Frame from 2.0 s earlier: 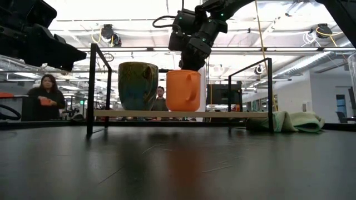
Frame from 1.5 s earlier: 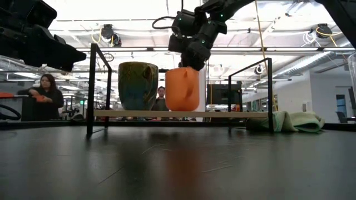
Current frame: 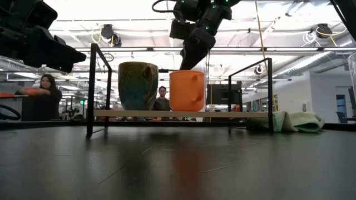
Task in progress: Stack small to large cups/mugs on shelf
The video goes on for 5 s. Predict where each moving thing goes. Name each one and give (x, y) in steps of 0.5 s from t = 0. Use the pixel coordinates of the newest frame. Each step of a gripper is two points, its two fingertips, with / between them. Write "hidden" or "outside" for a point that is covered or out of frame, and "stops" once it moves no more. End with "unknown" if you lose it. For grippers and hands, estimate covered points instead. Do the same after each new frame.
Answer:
orange plastic mug: (187, 91) (187, 91) (187, 91) (187, 91) (187, 91) (187, 91) (187, 91) (186, 91) (187, 91) (188, 89) (188, 81)
right gripper: (179, 72)/(181, 71) (181, 68)/(184, 68) (190, 56)/(192, 57) (198, 63)/(202, 64) (196, 71)/(204, 71) (192, 71)/(204, 72) (195, 77)/(206, 78) (196, 80)/(204, 81) (194, 79)/(199, 80) (195, 76)/(198, 78) (199, 67)/(201, 68)

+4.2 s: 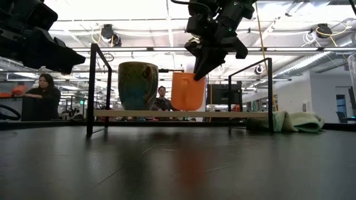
orange plastic mug: (188, 92) (188, 88) (188, 69) (191, 71) (192, 90) (191, 88) (189, 87) (188, 90) stops
right gripper: (194, 78)/(196, 80) (197, 74)/(200, 76) (200, 54)/(202, 56) (202, 56)/(204, 57) (201, 75)/(204, 77) (199, 73)/(202, 74) (197, 72)/(200, 73) (196, 75)/(199, 77) stops

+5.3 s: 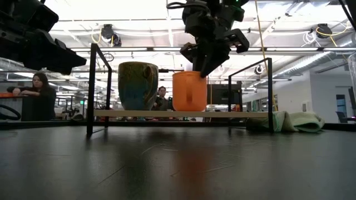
left gripper: (87, 61)/(84, 63) (86, 60)/(83, 63) (86, 59)/(83, 62) (85, 54)/(83, 57) (84, 54)/(81, 57) stops
right gripper: (194, 77)/(202, 78) (204, 38)/(211, 40) (207, 11)/(211, 14) (180, 31)/(177, 28) (155, 37)/(152, 34) (154, 53)/(151, 51) (159, 62)/(157, 60) (161, 68)/(159, 66) (159, 71)/(157, 69) (155, 78)/(153, 75) (152, 76)/(150, 73)

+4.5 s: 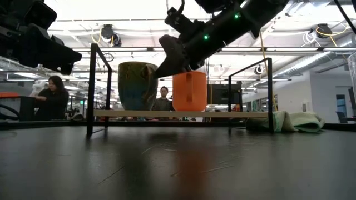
right gripper: (155, 78)/(153, 76) (152, 76)/(150, 74) (149, 74)/(147, 72) (146, 71)/(144, 68) (144, 74)/(141, 71) (166, 56)/(163, 53) (197, 31)/(194, 28) (230, 23)/(235, 29) (263, 25)/(279, 40) (287, 42)/(318, 54) (311, 51)/(350, 65)

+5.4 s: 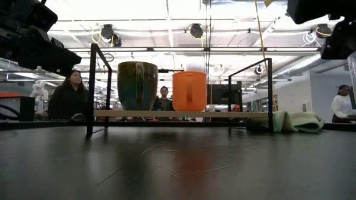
clear glass mug: (355, 86) (355, 86) (355, 86) (353, 78) (349, 58) (345, 38) (315, 36) (279, 38) (248, 42) (241, 57) (233, 71)
left gripper: (81, 58)/(78, 61) (81, 58)/(78, 61) (81, 58)/(78, 61) (81, 58)/(78, 61) (81, 58)/(78, 61) (81, 58)/(78, 61) (81, 60)/(78, 62) (81, 61)/(78, 64) (81, 63)/(78, 65) (80, 64)/(78, 67) (80, 66)/(77, 69)
right gripper: (322, 57)/(355, 75) (325, 75)/(355, 89) (329, 84)/(355, 95) (332, 80)/(353, 86) (328, 63)/(345, 64) (323, 47)/(337, 41) (299, 42)/(309, 36) (269, 39)/(276, 36) (243, 41)/(248, 39) (235, 56)/(239, 55) (226, 71)/(230, 70)

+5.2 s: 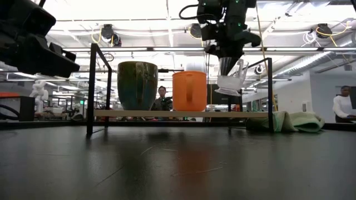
clear glass mug: (230, 77) (228, 76) (224, 77) (230, 87) (233, 91) (234, 93) (232, 94) (230, 94) stops
right gripper: (223, 77)/(226, 76) (219, 76)/(222, 75) (217, 77)/(220, 76) (222, 87)/(225, 87) (224, 92)/(228, 91) (225, 94)/(228, 94) (223, 95)/(227, 94) (222, 96)/(225, 95) (220, 96)/(224, 96) (219, 97)/(222, 96) (217, 97)/(229, 97)

